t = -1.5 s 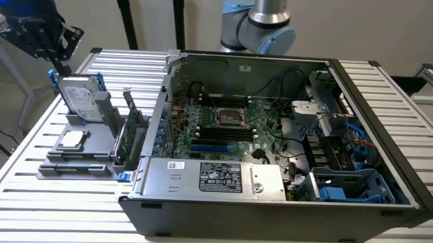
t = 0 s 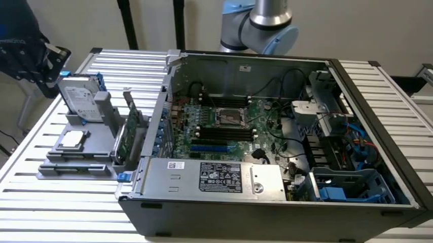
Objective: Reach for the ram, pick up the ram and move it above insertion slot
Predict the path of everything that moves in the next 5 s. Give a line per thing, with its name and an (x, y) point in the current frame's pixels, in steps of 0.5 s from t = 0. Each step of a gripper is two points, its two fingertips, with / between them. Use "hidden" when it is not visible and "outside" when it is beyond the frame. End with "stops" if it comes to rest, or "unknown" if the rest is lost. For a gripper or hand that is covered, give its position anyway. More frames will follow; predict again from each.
gripper: (56, 93)/(55, 93) (50, 104)/(50, 104) (46, 113)/(45, 112) stops

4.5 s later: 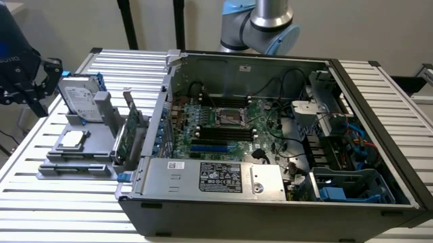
gripper: (44, 114)/(44, 114) (46, 114)/(46, 114) (48, 114)/(47, 114) (48, 115)/(48, 115) (49, 116)/(49, 117) (50, 118)/(49, 118) (51, 119)/(50, 120) (51, 121)/(51, 121) stops

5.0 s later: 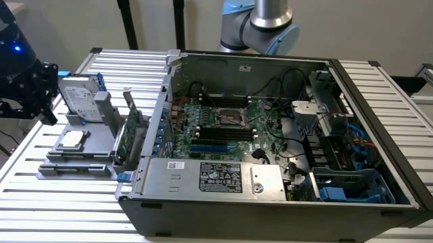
gripper: (52, 123)/(51, 123) (52, 123)/(51, 124) (51, 124)/(51, 124) (51, 124)/(51, 124) (52, 122)/(50, 126) (54, 120)/(49, 130) (56, 122)/(51, 134) (58, 126)/(53, 137) (60, 129)/(55, 141) (62, 133)/(57, 144) (64, 137)/(59, 148)

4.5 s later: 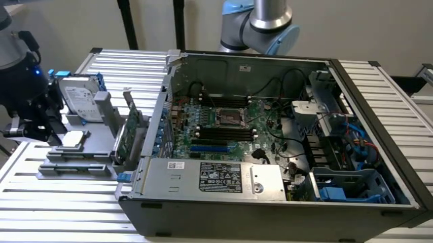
gripper: (62, 133)/(57, 144) (64, 137)/(59, 148) (67, 141)/(62, 152) (69, 145)/(65, 156) (71, 148)/(67, 160) (73, 151)/(69, 163) (74, 154)/(70, 165) (76, 157)/(72, 168) (77, 160)/(73, 171) (78, 162)/(75, 173) (78, 164)/(75, 175)

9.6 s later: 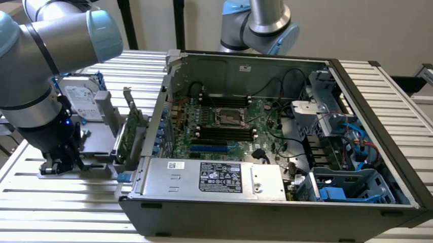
green RAM stick: (74, 169) (74, 168) (74, 168) (74, 168) (73, 165) (72, 161) (70, 156) (69, 151) (68, 146) (73, 139) (79, 132)
gripper: (78, 169)/(78, 171) (78, 169)/(78, 171) (78, 169)/(78, 171) (78, 169)/(78, 171) (77, 168)/(77, 170) (76, 166)/(75, 167) (73, 161)/(72, 162) (71, 154)/(70, 156) (71, 148)/(71, 149) (76, 141)/(75, 142) (84, 133)/(83, 135)

